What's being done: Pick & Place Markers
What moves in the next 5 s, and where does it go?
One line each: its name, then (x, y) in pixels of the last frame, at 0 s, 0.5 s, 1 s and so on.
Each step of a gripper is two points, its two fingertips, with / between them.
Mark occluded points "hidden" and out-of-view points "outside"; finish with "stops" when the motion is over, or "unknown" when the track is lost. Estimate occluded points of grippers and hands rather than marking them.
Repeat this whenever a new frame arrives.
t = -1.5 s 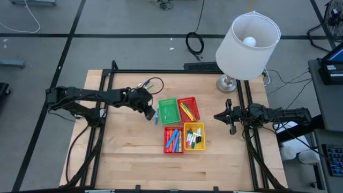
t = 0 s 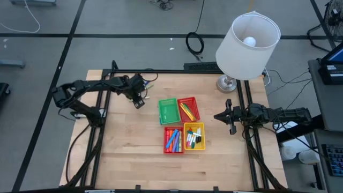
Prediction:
dark green pen: (140, 101) (140, 101) (140, 101) (140, 101) (142, 102) (143, 102) (145, 103) hidden (174, 109) hidden hidden
robot's left gripper: (138, 97)/(140, 101) (137, 99)/(139, 103) (138, 101)/(139, 103) (139, 102)/(139, 103) (138, 102)/(138, 103) (137, 102)/(138, 102) (145, 104)/(145, 105) (160, 106)/(161, 106) (171, 112)/(171, 112) (167, 110)/(167, 111) (167, 110)/(168, 111)

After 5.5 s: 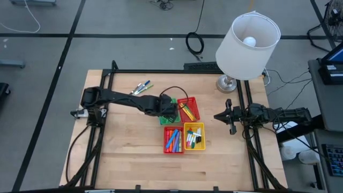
robot's left gripper: (164, 108)/(168, 111) (151, 105)/(151, 105) (151, 118)/(151, 118) (157, 126)/(157, 126) (161, 128)/(161, 128) (162, 127)/(162, 127) (162, 126)/(162, 126) (161, 126)/(161, 126) (160, 128)/(160, 128) (159, 127)/(159, 127) (158, 123)/(158, 123)

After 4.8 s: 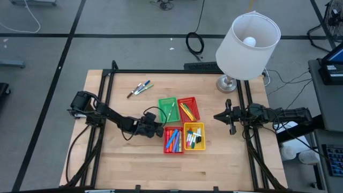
light blue pen: (160, 114) (159, 107) (159, 100) (160, 97) (161, 97) (161, 97) (161, 97) (161, 97) (161, 97) (160, 96) (159, 95)
robot's left gripper: (159, 126)/(159, 126) (157, 118)/(157, 118) (153, 108)/(153, 108) (153, 106)/(154, 106) (150, 108)/(150, 108) (158, 89)/(161, 93) (164, 85)/(167, 90) (162, 90)/(166, 94) (160, 92)/(164, 95) (160, 94)/(163, 97) (160, 94)/(161, 95)

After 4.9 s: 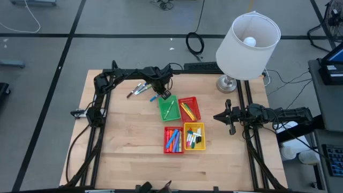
light blue pen: (159, 95) (159, 95) (156, 94) (154, 92) (158, 96) (166, 104) (168, 107) (169, 109) stops
robot's left gripper: (161, 95)/(161, 95) (161, 95)/(161, 95) (160, 94)/(161, 95) (155, 85)/(155, 85) (162, 92)/(163, 93) (173, 102)/(173, 102) (170, 103)/(171, 103) (170, 102)/(173, 104) (163, 96)/(166, 98) (139, 84)/(142, 86) (131, 88)/(134, 89)

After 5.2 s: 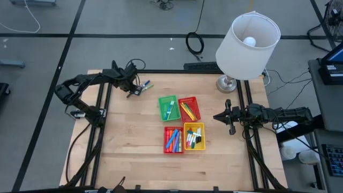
black-capped pen: (134, 91) (134, 91) (134, 91) (134, 91) (134, 91) (135, 91) (135, 91) (140, 95) (144, 99) (152, 102) (168, 101)
robot's left gripper: (131, 90)/(134, 91) (131, 91)/(134, 92) (131, 91)/(134, 93) (130, 96)/(133, 97) (130, 96)/(133, 97) (131, 96)/(132, 97) (131, 96)/(132, 97) (132, 96)/(132, 96) (133, 97)/(134, 98) (148, 108)/(148, 109) (166, 110)/(167, 110)

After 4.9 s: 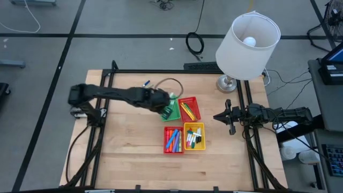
black-capped pen: (168, 101) hidden hidden hidden (169, 110) stops
robot's left gripper: (162, 107)/(163, 108) (166, 111)/(168, 112) (166, 113)/(168, 114) (164, 112)/(169, 116) (154, 95)/(160, 101) (141, 82)/(147, 88) (142, 80)/(147, 85) (137, 85)/(142, 89) (137, 89)/(142, 93) (139, 90)/(142, 92) (141, 91)/(142, 92)

